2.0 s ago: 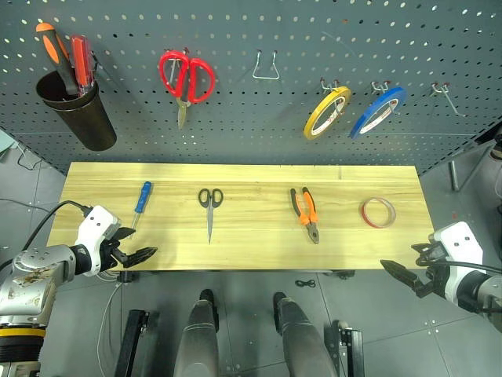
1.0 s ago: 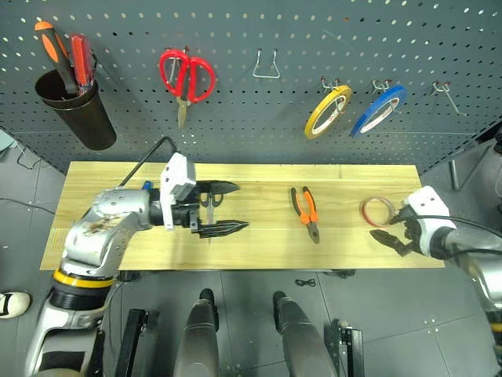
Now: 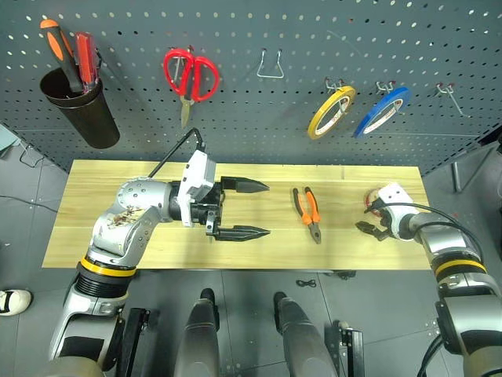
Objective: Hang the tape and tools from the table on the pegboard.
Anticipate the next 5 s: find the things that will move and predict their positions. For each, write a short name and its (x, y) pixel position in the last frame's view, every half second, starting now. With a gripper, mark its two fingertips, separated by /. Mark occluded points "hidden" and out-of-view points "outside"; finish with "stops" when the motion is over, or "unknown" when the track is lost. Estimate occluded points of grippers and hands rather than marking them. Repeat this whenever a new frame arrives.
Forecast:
red tape roll: (382, 205) (382, 206) (404, 181) (440, 141) (466, 109) (455, 112) (442, 112) (457, 118) stops
orange-handled pliers: (309, 214) (309, 214) (309, 214) (310, 213) (311, 212) (314, 213) (308, 210) (315, 214) (309, 208) (303, 202) (274, 97)
blue-handled screwdriver: (144, 204) hidden hidden hidden hidden hidden (143, 202) (151, 197) stops
left gripper: (270, 188)/(271, 232) (269, 188)/(271, 231) (281, 170)/(285, 215) (301, 144)/(308, 190) (317, 123)/(326, 171) (312, 121)/(323, 168) (234, 180)/(246, 213) (207, 202)/(220, 232) (208, 201)/(221, 232) (210, 199)/(222, 231) (200, 175)/(218, 205)
right gripper: (355, 225)/(365, 211) (360, 218)/(366, 202) (383, 195)/(386, 182) (414, 159)/(419, 150) (436, 130)/(443, 125) (413, 152)/(443, 137) (325, 224)/(340, 218) (293, 206)/(303, 187) (291, 202)/(301, 188) (289, 198)/(299, 188) (257, 106)/(275, 100)

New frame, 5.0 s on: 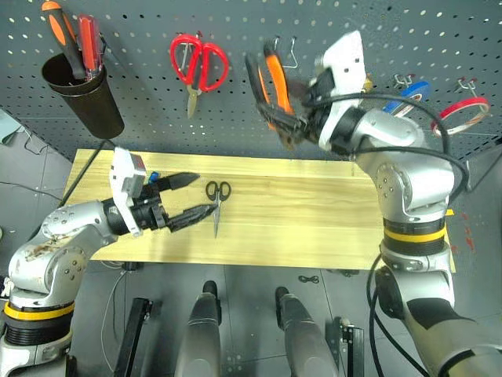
red tape roll: (460, 117) (466, 116) (463, 111) (466, 111) (469, 111) (469, 111) (468, 111) (464, 110) (461, 109) (460, 109) (457, 109)
orange-handled pliers: (274, 97) (288, 20) (296, 11) (295, 7) (294, 4) (293, 31) (300, 35) (298, 34) (296, 34) stops
left gripper: (200, 175)/(218, 205) (198, 115)/(223, 137) (198, 92)/(224, 112) (200, 94)/(226, 114) (202, 95)/(227, 116) (202, 86)/(227, 108) (199, 99)/(224, 119) (191, 154)/(216, 174) (188, 203)/(222, 213) (195, 217)/(236, 220) (203, 212)/(234, 211)
right gripper: (257, 106)/(275, 100) (259, 7)/(280, 4) (267, 0)/(289, 0) (266, 0)/(288, 0) (266, 0)/(288, 0) (266, 14)/(292, 3) (282, 29)/(327, 2) (298, 125)/(331, 90) (279, 202)/(293, 164) (276, 207)/(288, 166) (277, 201)/(289, 161)

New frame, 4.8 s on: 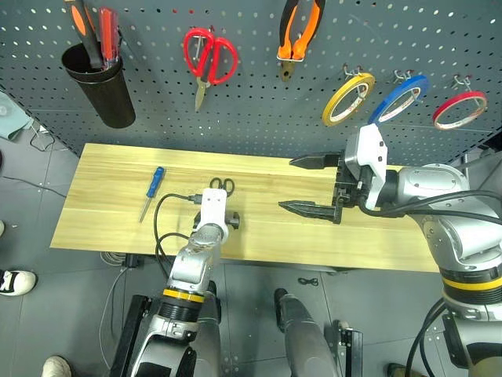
red tape roll: (460, 110) (453, 108) (449, 107) (451, 107) (452, 107) (452, 107) (450, 106) (449, 106) (451, 107) stops
black-handled scissors: (221, 200) (224, 194) (229, 182) (210, 114) (197, 84) (195, 89) (195, 86) (196, 79) (197, 76) stops
left gripper: (198, 214)/(237, 214) (210, 207)/(230, 208) (222, 197)/(227, 199) (202, 142)/(209, 147) (189, 117)/(198, 121) (188, 118)/(197, 122) (182, 120)/(207, 128) (153, 155)/(191, 163) (136, 182)/(170, 188) (136, 189)/(159, 195) (149, 188)/(158, 193)
right gripper: (278, 203)/(289, 163) (277, 198)/(290, 158) (278, 187)/(295, 147) (273, 161)/(295, 113) (271, 146)/(295, 98) (269, 138)/(294, 90) (262, 120)/(290, 73) (251, 148)/(275, 107) (224, 175)/(244, 137) (187, 180)/(207, 141) (209, 169)/(230, 131)

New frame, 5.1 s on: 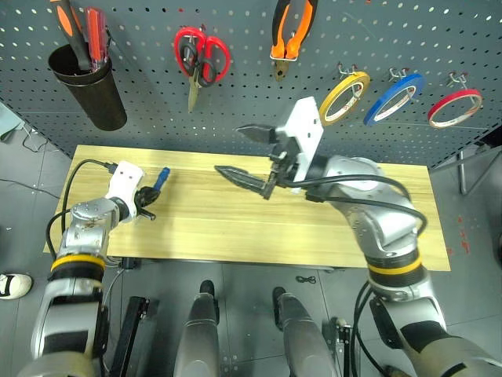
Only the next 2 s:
red tape roll: (455, 108) (457, 111) (467, 115) stops
orange-handled pliers: (290, 36) (294, 36) (303, 39) stops
black-handled scissors: (196, 74) (201, 72) (209, 72) (212, 72) (214, 70)
blue-handled screwdriver: (155, 191) (155, 110) hidden (93, 20) (97, 48)
left gripper: (151, 188)/(159, 192) (151, 111)/(163, 116) (96, 18)/(109, 19) (82, 0)/(92, 0) (85, 30)/(105, 25)
right gripper: (214, 167)/(235, 129) (212, 73)/(247, 37) (224, 19)/(262, 6) (230, 6)/(268, 0) (231, 8)/(270, 0)

